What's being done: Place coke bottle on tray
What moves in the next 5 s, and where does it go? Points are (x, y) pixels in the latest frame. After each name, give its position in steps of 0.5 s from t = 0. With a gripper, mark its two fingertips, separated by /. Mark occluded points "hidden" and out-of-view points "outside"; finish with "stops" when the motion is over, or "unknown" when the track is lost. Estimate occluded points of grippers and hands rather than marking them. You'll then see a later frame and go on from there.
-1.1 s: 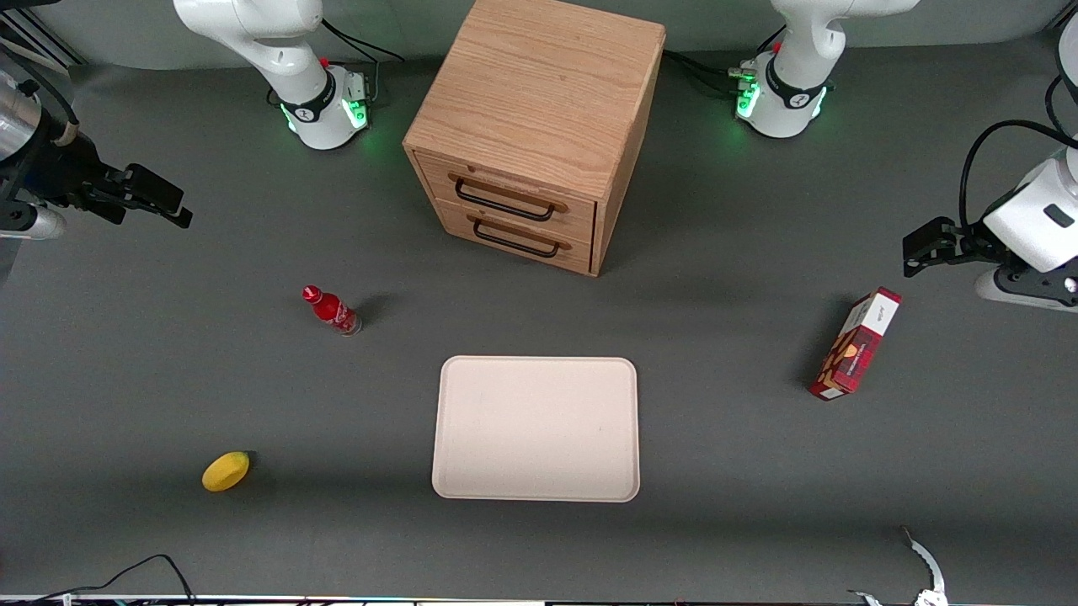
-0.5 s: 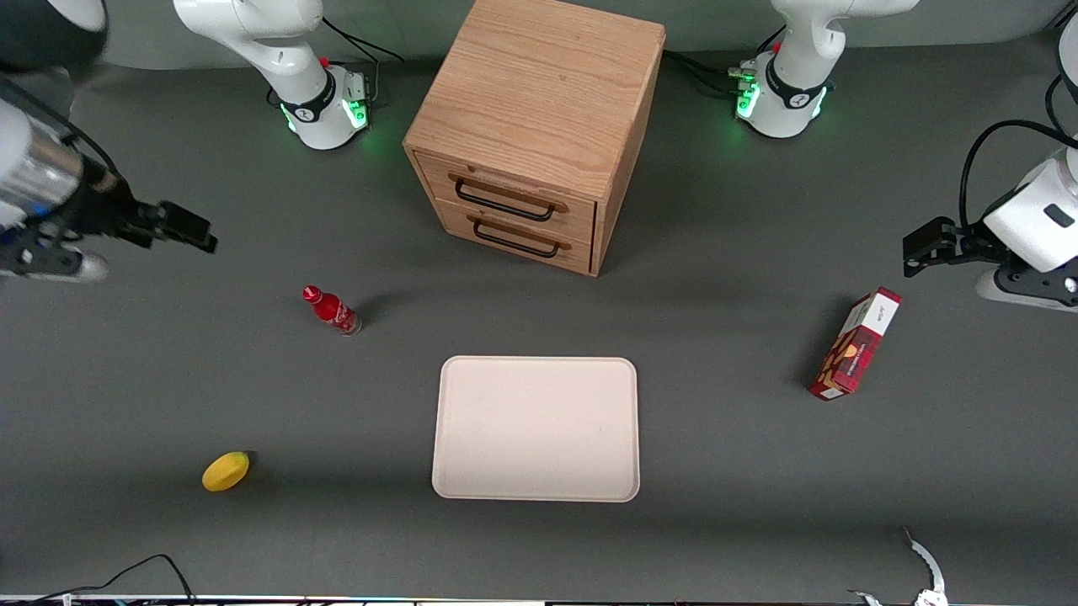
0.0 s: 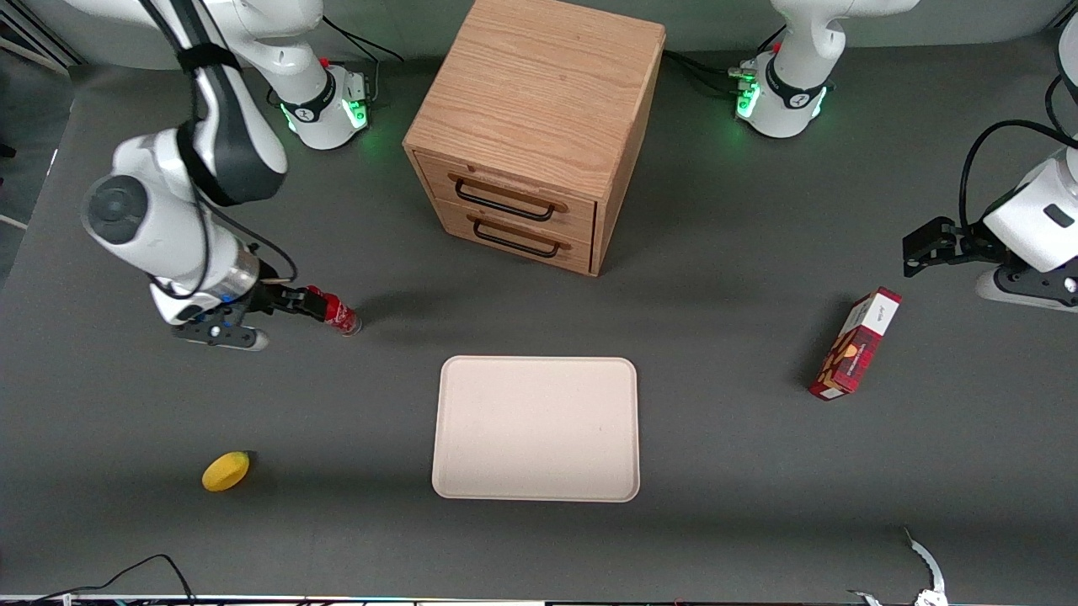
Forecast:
red coke bottle: (332, 311) (332, 311) (332, 311) (322, 312) (260, 316) (291, 341) (375, 391) (424, 415) (448, 424) stops
gripper: (273, 310)/(322, 316) (296, 303)/(342, 310) (300, 297)/(336, 303) (309, 303)/(324, 304) (229, 304)/(249, 304) (204, 300)/(226, 299) (340, 374)/(358, 379) (411, 412)/(427, 420) (430, 414)/(445, 421) (420, 413)/(452, 429) (297, 316)/(360, 335)

